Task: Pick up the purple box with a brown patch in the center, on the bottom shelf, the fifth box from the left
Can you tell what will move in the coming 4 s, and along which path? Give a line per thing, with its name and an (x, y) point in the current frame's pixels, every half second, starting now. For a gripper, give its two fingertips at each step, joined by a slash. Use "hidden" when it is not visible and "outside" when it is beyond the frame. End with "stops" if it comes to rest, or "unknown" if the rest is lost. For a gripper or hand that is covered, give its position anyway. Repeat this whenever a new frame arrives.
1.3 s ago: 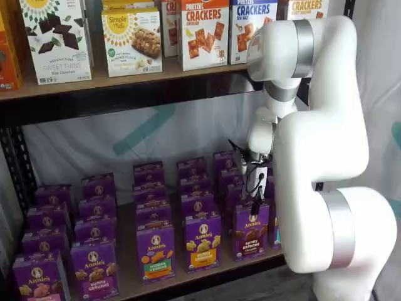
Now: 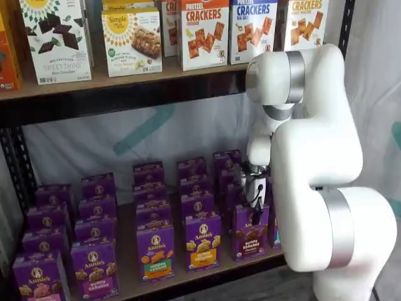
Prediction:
robot gripper: (255, 224)/(250, 216) (254, 226)/(249, 218) (253, 227)/(249, 219) (252, 227)/(250, 222) (252, 227)/(250, 223) (251, 228)/(249, 223) (250, 229)/(248, 224) (250, 227)/(249, 222) (252, 224)/(250, 219)

